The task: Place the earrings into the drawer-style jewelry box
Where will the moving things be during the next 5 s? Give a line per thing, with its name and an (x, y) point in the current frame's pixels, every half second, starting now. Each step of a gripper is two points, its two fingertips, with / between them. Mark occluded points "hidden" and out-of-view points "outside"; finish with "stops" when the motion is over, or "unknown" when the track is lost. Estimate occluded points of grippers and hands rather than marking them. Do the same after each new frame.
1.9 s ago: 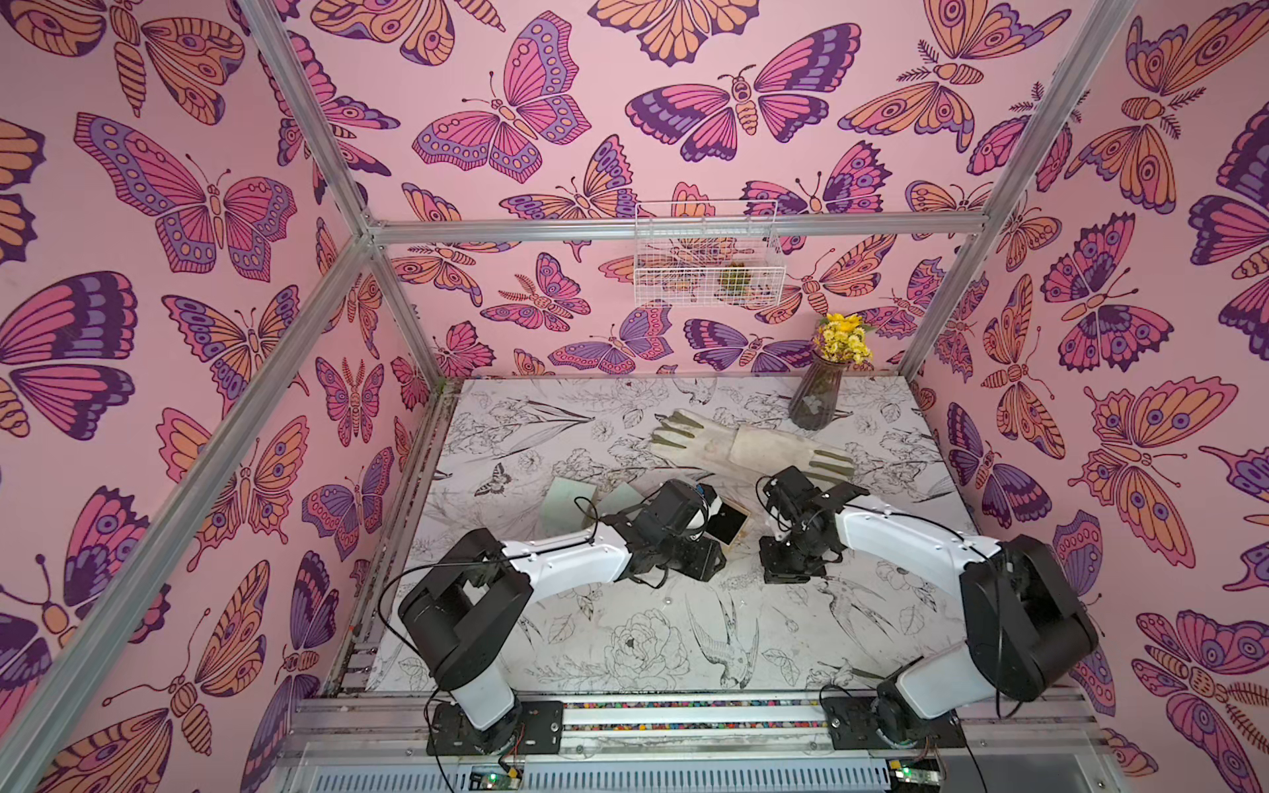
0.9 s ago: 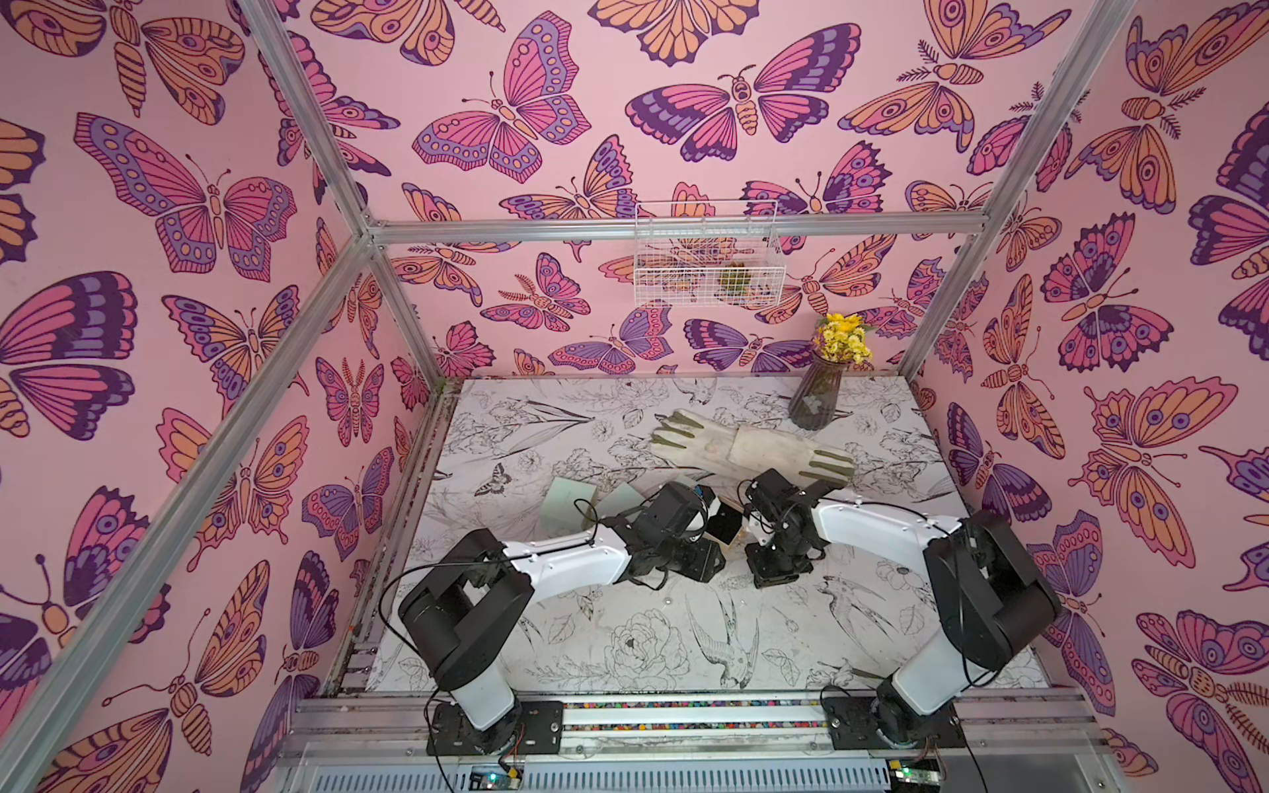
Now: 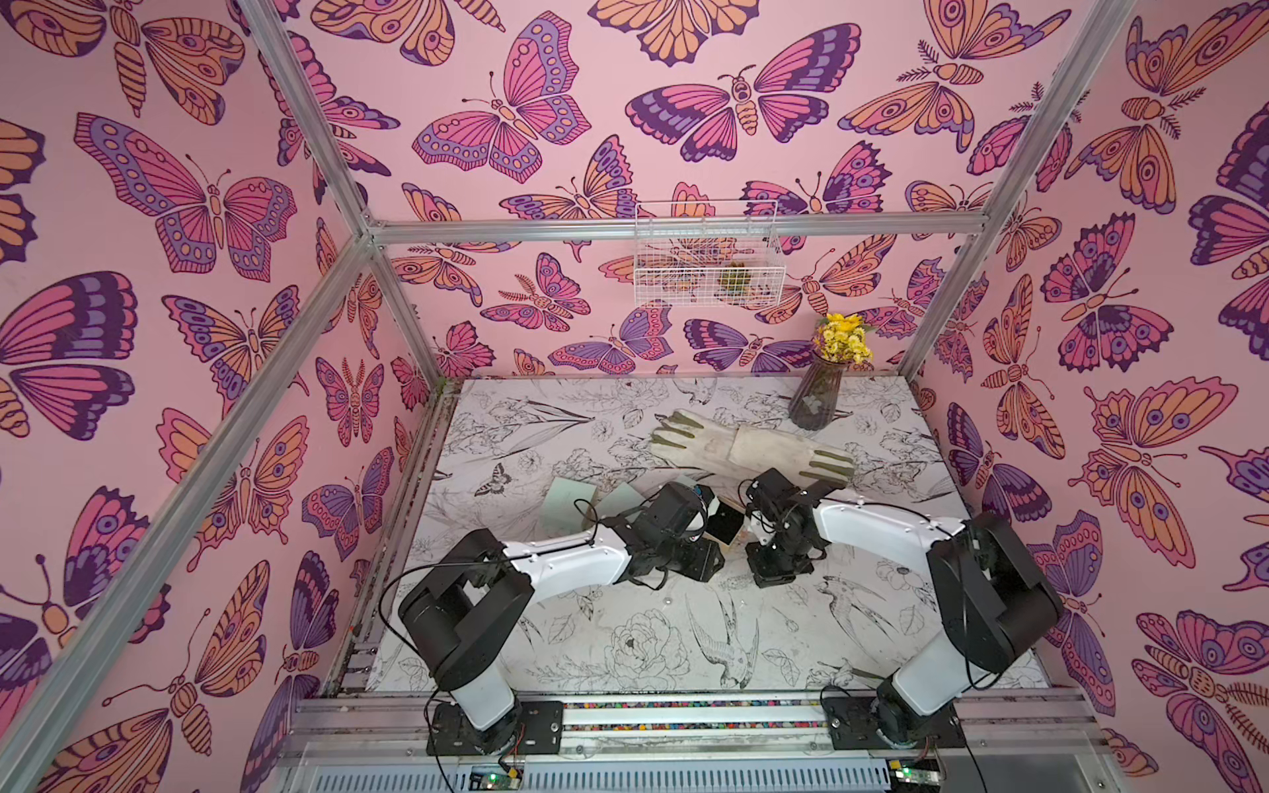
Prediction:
tiny stud earring: (754, 579) (744, 557) (727, 535) (721, 519) stops
robot's left gripper: (705, 557)/(724, 564) (685, 525)/(704, 530) (689, 497)/(707, 501) stops
robot's right gripper: (759, 585)/(759, 585) (744, 559)/(744, 559) (723, 528)/(723, 528) stops

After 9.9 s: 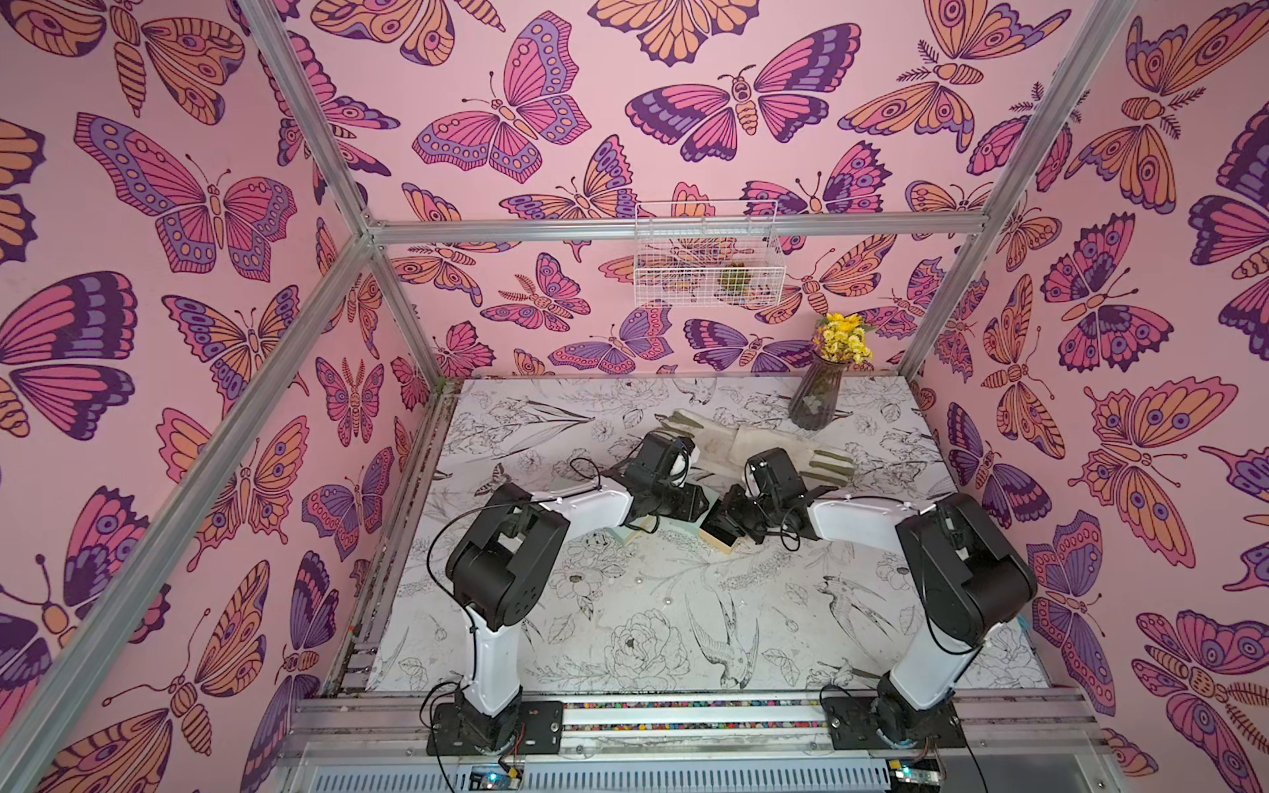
mint drawer-style jewelry box: (706, 517) (706, 517) (706, 517) (706, 517) (706, 517) (706, 517) (706, 517) (705, 516) (697, 514) (684, 503) (664, 484)
robot's left gripper: (693, 503)/(710, 507) (694, 503)/(710, 507) (694, 504)/(711, 507) (695, 504)/(711, 507) (695, 504)/(711, 507) (696, 503)/(712, 506) (674, 473)/(706, 480) (669, 487)/(699, 492) (672, 496)/(701, 501) (675, 495)/(703, 500) (646, 473)/(674, 474)
robot's right gripper: (711, 520)/(711, 520) (719, 525)/(719, 525) (719, 523)/(722, 525) (720, 520)/(720, 520) (720, 525)/(720, 525) (727, 511)/(728, 512) (761, 523)/(764, 524) (752, 531)/(756, 533) (733, 523)/(737, 525) (713, 514)/(716, 516) (684, 486)/(687, 488)

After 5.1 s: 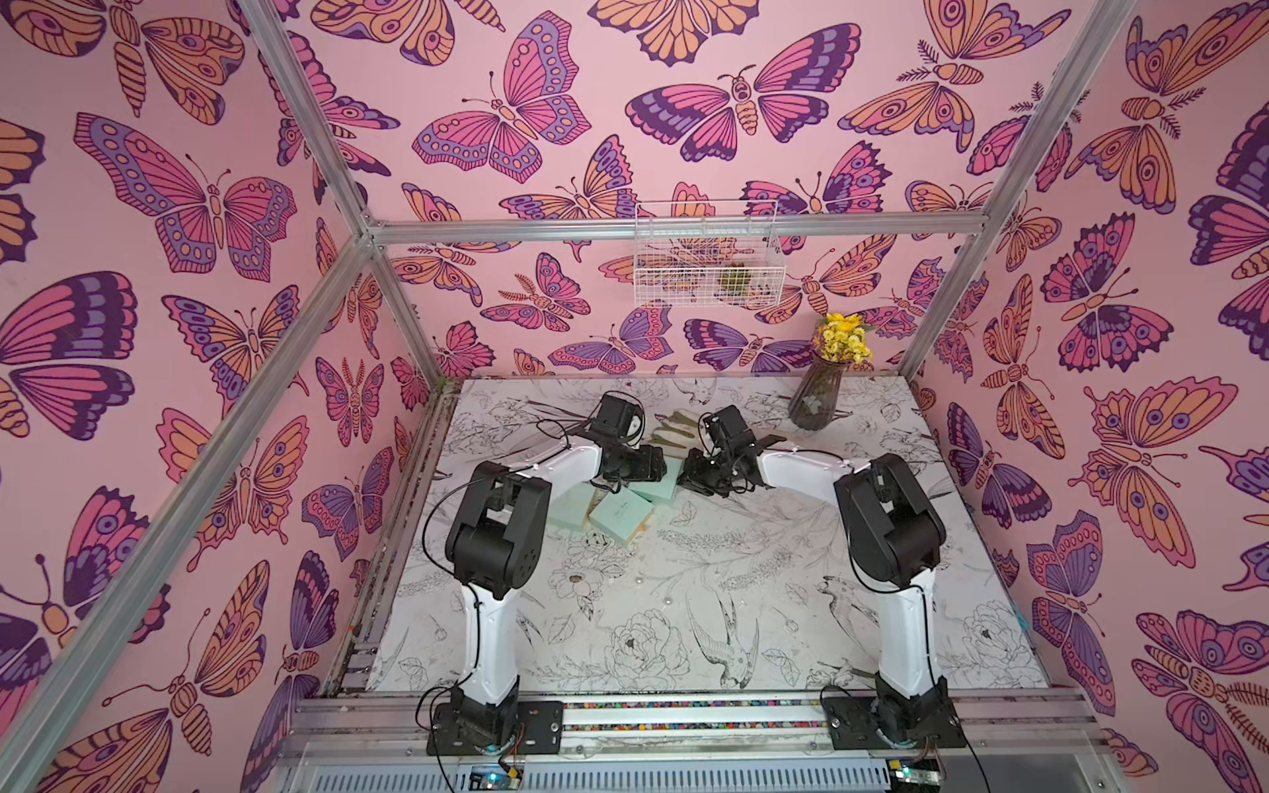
mint drawer-style jewelry box: (623, 513) (623, 513) (623, 513) (625, 515) (637, 522) (645, 525) (648, 525) (648, 525) (650, 524) (656, 526) (663, 529)
robot's left gripper: (638, 471)/(669, 471) (614, 469)/(648, 467) (605, 493)/(638, 492) (606, 498)/(638, 497) (627, 511)/(662, 512) (620, 526)/(650, 526) stops
robot's right gripper: (677, 482)/(681, 484) (692, 483)/(704, 488) (703, 501)/(716, 504) (700, 502)/(713, 506) (698, 513)/(711, 516) (677, 535)/(691, 535) (669, 540)/(680, 540) (669, 542)/(675, 542) (670, 541)/(670, 541) (685, 547)/(685, 547) (698, 556)/(698, 556)

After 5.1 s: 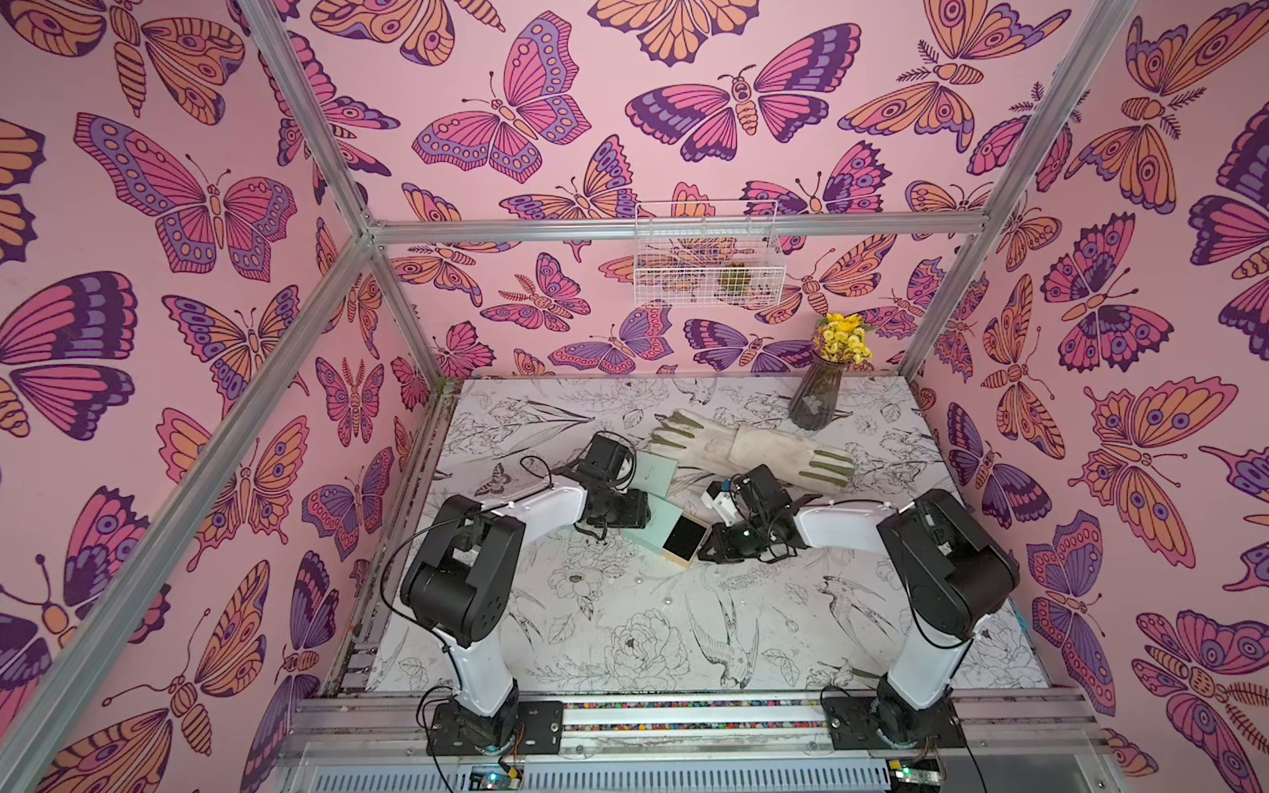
robot's left gripper: (623, 517)/(649, 517) (623, 517)/(649, 517) (623, 517)/(649, 517) (624, 516)/(651, 517) (619, 505)/(655, 506) (637, 529)/(674, 537) stops
robot's right gripper: (700, 557)/(700, 557) (705, 559)/(705, 559) (707, 561)/(707, 561) (705, 561)/(710, 561) (722, 562)/(730, 561) (722, 570)/(730, 566) (715, 570)/(723, 566) (711, 573)/(719, 568) (713, 577)/(718, 573) (714, 572)/(714, 572) (716, 565)/(716, 565)

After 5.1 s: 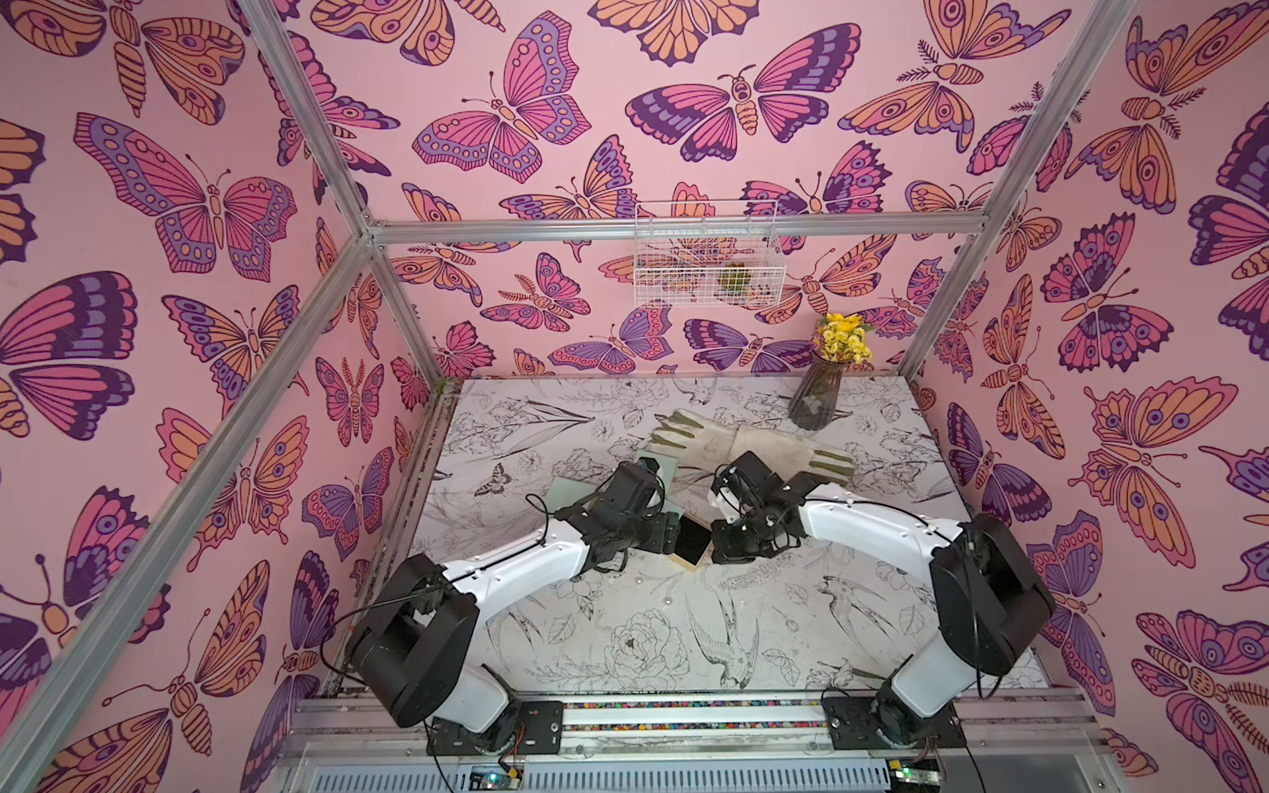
robot's right gripper: (713, 560)/(713, 560) (701, 536)/(701, 536) (692, 530)/(692, 530) stops

